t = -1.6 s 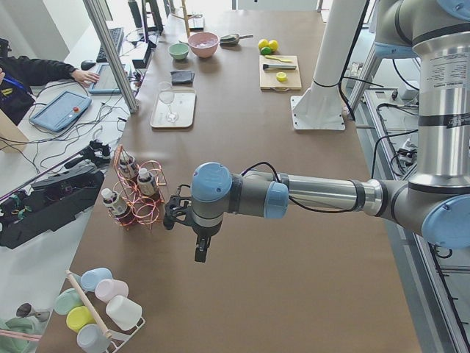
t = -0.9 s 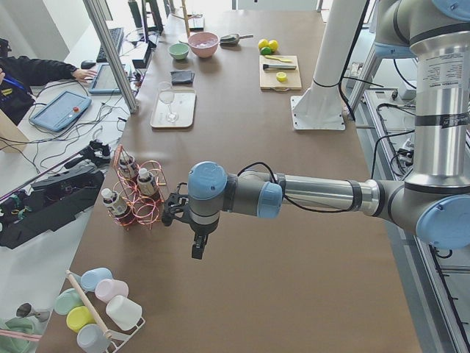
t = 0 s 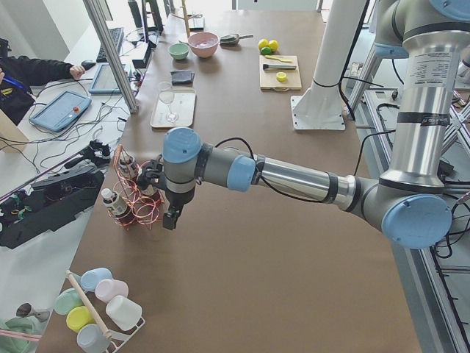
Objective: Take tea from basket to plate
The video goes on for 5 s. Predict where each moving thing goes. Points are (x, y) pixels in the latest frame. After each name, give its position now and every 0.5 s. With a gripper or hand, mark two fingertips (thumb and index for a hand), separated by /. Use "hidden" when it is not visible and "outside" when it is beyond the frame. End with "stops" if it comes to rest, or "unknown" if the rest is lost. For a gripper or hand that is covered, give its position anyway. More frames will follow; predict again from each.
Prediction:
tea bottle with white cap: (129, 169) (129, 169) (129, 169) (129, 169) (129, 169) (129, 169) (129, 169) (129, 169) (128, 166) (125, 160) (123, 160)
human hand on the right: (78, 79)/(83, 74) (44, 76)/(44, 71) (10, 72)/(5, 69) (4, 73)/(0, 70) (3, 74)/(0, 70) (2, 74)/(0, 71) (2, 73)/(0, 70) (1, 67)/(0, 62) (1, 59)/(0, 53) (1, 50)/(0, 41) (1, 42)/(1, 33)
robot's left gripper: (167, 219)/(181, 196) (137, 189)/(159, 173) (112, 168)/(141, 160) (102, 140)/(131, 140) (110, 145)/(137, 144) (106, 153)/(133, 152) (106, 158)/(132, 157) (108, 159)/(131, 158) (117, 156)/(124, 156) (110, 148)/(117, 149) (104, 141)/(111, 142)
robot's right gripper: outside outside outside outside outside outside outside (245, 0)/outside (241, 5)/outside (235, 13)/(233, 7) (234, 19)/(232, 12)

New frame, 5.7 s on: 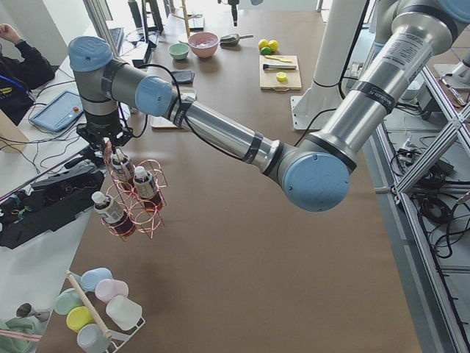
copper wire basket: (134, 194) (162, 174) (191, 154) (217, 135) (225, 124) (230, 113) (235, 102) (239, 91) (239, 93) stops
tea bottle with white cap: (123, 170) (152, 152) (182, 134) (209, 117) (214, 108) (219, 98) (224, 87) (228, 78) stops
tea bottle with white cap: (148, 189) (175, 169) (203, 150) (230, 131) (235, 121) (239, 110) (243, 99) (247, 88) (246, 90) stops
tea bottle with white cap: (114, 215) (144, 192) (175, 169) (203, 147) (212, 140) (219, 128) (225, 116) (231, 104) stops
robot's left gripper: (111, 157)/(119, 157) (147, 148)/(155, 149) (183, 112)/(190, 113) (207, 90)/(213, 90) (219, 80)/(225, 79) (218, 71)/(223, 71) (223, 61)/(228, 61) (228, 61)/(233, 60) (231, 63)/(236, 63) stops
robot's right gripper: (233, 23)/(232, 17) (229, 27)/(229, 21) (229, 30)/(228, 23) (228, 36)/(228, 29) (228, 38)/(228, 31) (228, 38)/(228, 31) (229, 38)/(229, 32) (230, 39)/(230, 32) (230, 39)/(231, 32) (230, 39)/(231, 33) (225, 44)/(231, 39)

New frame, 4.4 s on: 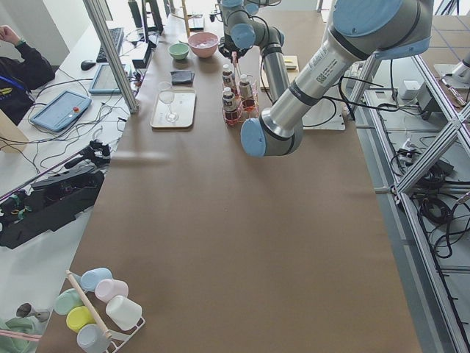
tea bottle with white cap: (229, 81) (229, 81) (229, 81) (229, 81) (229, 81) (229, 81) (229, 81) (227, 80) (223, 73) (218, 64) (206, 65)
robot's right gripper: (231, 39)/(231, 33) (225, 42)/(230, 37) (224, 55)/(232, 49) (220, 61)/(229, 55) (222, 66)/(231, 59) (225, 68)/(231, 63) (227, 69)/(231, 65) (225, 69)/(228, 67) (219, 55)/(223, 53) (213, 41)/(218, 39) (195, 36)/(200, 35)

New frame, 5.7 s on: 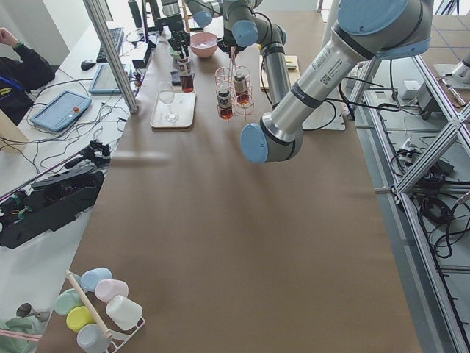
copper wire basket: (234, 89) (220, 96) (206, 106) (187, 131) (167, 155) (149, 172) (131, 185) (128, 188) (128, 190) stops
tea bottle with white cap: (185, 73) (181, 80) (178, 85) stops
tea bottle with white cap: (241, 88) (227, 93) (213, 101) (195, 125) (176, 150) (158, 167) (139, 181) (136, 184) (135, 186) stops
tea bottle with white cap: (225, 101) (211, 110) (196, 121) (176, 147) (155, 173) (133, 191) (110, 202) (106, 204) (105, 206) stops
human hand on the right: (1, 38)/(1, 31) (1, 38)/(1, 31) (1, 38)/(1, 31) (0, 39)/(1, 31) (0, 39)/(1, 32) (0, 40)/(0, 32) (0, 41)/(0, 34) (0, 46)/(0, 39) (1, 52)/(0, 45) (1, 59)/(0, 53) (1, 66)/(0, 61)
robot's left gripper: (230, 58)/(234, 58) (216, 58)/(222, 57) (199, 65)/(205, 64) (179, 86)/(185, 85) (153, 116)/(160, 116) (127, 135)/(134, 136) (105, 148)/(112, 150) (96, 154)/(103, 156) (97, 155)/(104, 158) (98, 157)/(105, 160) (99, 159)/(106, 162)
robot's right gripper: (180, 55)/(185, 53) (175, 65)/(178, 63) (175, 68)/(178, 66) (175, 69)/(178, 66) (174, 69)/(178, 65) (180, 60)/(185, 55) (205, 46)/(207, 40) (230, 27)/(227, 20) (238, 16)/(234, 9) (243, 13)/(240, 7) (248, 9)/(246, 3)

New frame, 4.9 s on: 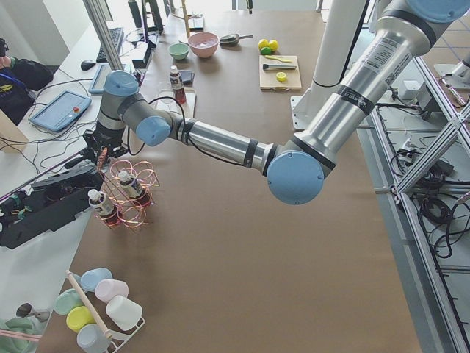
robot's left gripper: (99, 159)/(106, 161) (101, 162)/(107, 164) (101, 163)/(108, 166) (97, 162)/(113, 168) (92, 159)/(119, 169) (98, 150)/(125, 161) (118, 151)/(147, 153) (136, 158)/(155, 142) (162, 192)/(171, 169) (178, 231)/(184, 207) (190, 244)/(194, 220)

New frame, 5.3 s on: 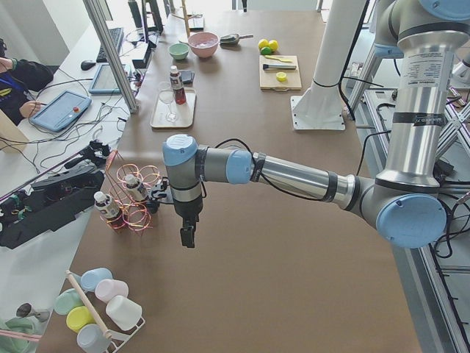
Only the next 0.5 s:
robot's left gripper: (191, 247)/(195, 223) (202, 245)/(205, 220)

